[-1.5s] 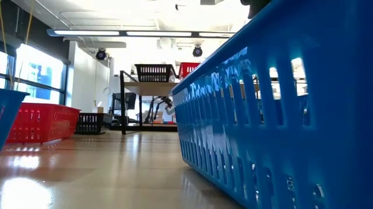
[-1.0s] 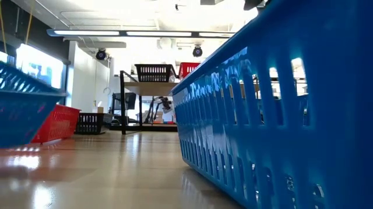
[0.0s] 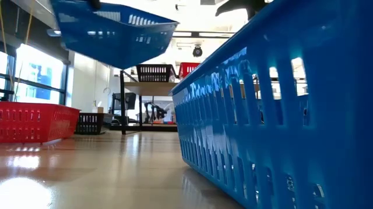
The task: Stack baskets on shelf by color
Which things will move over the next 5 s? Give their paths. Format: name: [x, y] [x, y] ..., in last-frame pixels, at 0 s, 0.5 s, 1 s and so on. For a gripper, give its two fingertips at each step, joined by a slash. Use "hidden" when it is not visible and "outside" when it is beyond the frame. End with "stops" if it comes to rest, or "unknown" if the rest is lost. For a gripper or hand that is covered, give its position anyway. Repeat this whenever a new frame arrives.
blue plastic basket: [114, 32] [139, 30] [165, 29] [180, 31] [186, 36] [197, 40] [214, 26] [228, 28] [241, 39] [237, 52] [236, 58]
robot's left gripper: [98, 11]/[98, 11] [138, 8]/[138, 8] [160, 6]/[160, 6] [161, 11]/[162, 10] [156, 18]/[165, 12] outside outside [139, 3]/outside [137, 9]/[142, 6] stops
robot's right gripper: [206, 3]/[213, 24] [202, 10]/[211, 28] [202, 23]/[211, 37] [206, 40]/[207, 41] [207, 45]/[207, 45] [214, 48]/[214, 48] [224, 29]/[224, 29] [238, 25]/[238, 25] [249, 40]/[249, 40] [242, 59]/[242, 59] [244, 60]/[244, 60]

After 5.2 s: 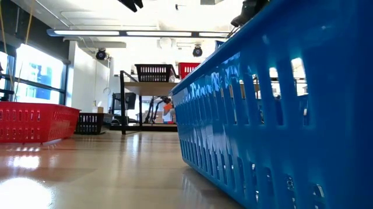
robot's left gripper: [137, 12]/[141, 9] [137, 12]/[141, 9] [137, 12]/[141, 9] [137, 12]/[141, 9] [137, 12]/[142, 9] [136, 12]/[142, 9] [131, 18]/[136, 15] [116, 34]/[121, 30] [100, 44]/[106, 40] [77, 59]/[87, 55] [45, 71]/[60, 69]
robot's right gripper: [243, 61]/[243, 61] [245, 68]/[245, 68] [244, 77]/[244, 77] [241, 79]/[241, 79] [242, 80]/[245, 81] [246, 73]/[251, 75] [252, 55]/[257, 57] [258, 41]/[263, 43] [258, 32]/[263, 34] [259, 32]/[263, 35] [258, 35]/[260, 37]

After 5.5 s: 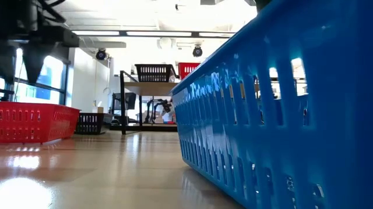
red plastic basket: [36, 122] [36, 122] [36, 122] [45, 111] [83, 76] [130, 46] [157, 39] [171, 29] [172, 26] [171, 24] [170, 23]
robot's left gripper: [10, 84]/[30, 85] outside/[13, 104] outside/[0, 117] [9, 112]/[10, 112] [74, 67]/[74, 67] [118, 45]/[118, 45] [146, 37]/[146, 37] [160, 31]/[160, 31] [164, 25]/[164, 25] [156, 28]/[156, 28] [158, 22]/[158, 22]
robot's right gripper: [257, 37]/[259, 39] [251, 35]/[253, 38] [251, 35]/[253, 38] [251, 35]/[252, 38] [246, 34]/[248, 37] [246, 35]/[248, 38] [245, 37]/[249, 39] [244, 43]/[248, 44] [235, 42]/[240, 44] [202, 17]/[206, 22] [187, 20]/[191, 25]

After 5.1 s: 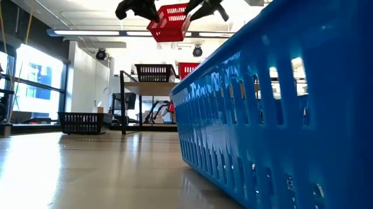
red plastic basket: [170, 23] [173, 23] [176, 23] [179, 24] [186, 28] [192, 30] [199, 32] [200, 40] [198, 49] [196, 59] [195, 64]
robot's left gripper: [158, 22]/[158, 22] [161, 19]/[161, 19] [163, 18]/[164, 18] [163, 19]/[167, 17] [160, 19]/[167, 16] [153, 14]/[160, 11] [150, 18]/[157, 16] [147, 26]/[153, 23] [144, 30]/[149, 27] stops
robot's right gripper: [184, 21]/[189, 25] [186, 24]/[191, 28] [190, 27]/[190, 28] [193, 31]/[193, 31] [199, 35]/[199, 35] [204, 38]/[204, 38] [216, 36]/[216, 36] [211, 39]/[211, 39] [211, 47]/[211, 47] [210, 60]/[210, 60] [208, 62]/[209, 63]

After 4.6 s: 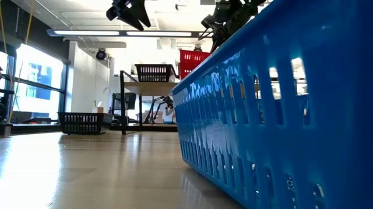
red plastic basket: [196, 61] [194, 64] [193, 68] stops
robot's left gripper: [143, 30]/[149, 27] [143, 30]/[149, 27] [139, 33]/[145, 30] [119, 42]/[127, 41] [109, 53]/[118, 52] [92, 68]/[104, 67] [69, 64]/[82, 67] [73, 67]/[85, 69] [69, 74]/[82, 76] [70, 96]/[81, 97] [66, 111]/[76, 112]
robot's right gripper: [210, 62]/[210, 62] [208, 63]/[210, 65] [206, 48]/[209, 52] [208, 36]/[211, 39] [224, 30]/[226, 34] [229, 28]/[230, 32] stops

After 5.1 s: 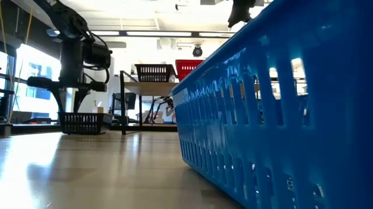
black plastic basket: [85, 123] [85, 123] [85, 119] [90, 92] [97, 55] [110, 22] [122, 17] [136, 16] [151, 28] [155, 39] [155, 48]
robot's left gripper: [64, 114]/[74, 114] [64, 122]/[70, 122] [73, 114]/[73, 114] [79, 90]/[79, 90] [87, 57]/[87, 57] [99, 25]/[99, 25] [112, 20]/[112, 20] [124, 18]/[124, 18] [143, 31]/[143, 31] [144, 43]/[144, 43] [145, 56]/[145, 56]
robot's right gripper: [228, 29]/[229, 32] [228, 28]/[229, 32] [228, 28]/[229, 32] [227, 28]/[229, 32] [225, 26]/[227, 29] [221, 26]/[223, 29] [223, 29]/[225, 31] [223, 29]/[225, 31] [225, 30]/[226, 32] stops

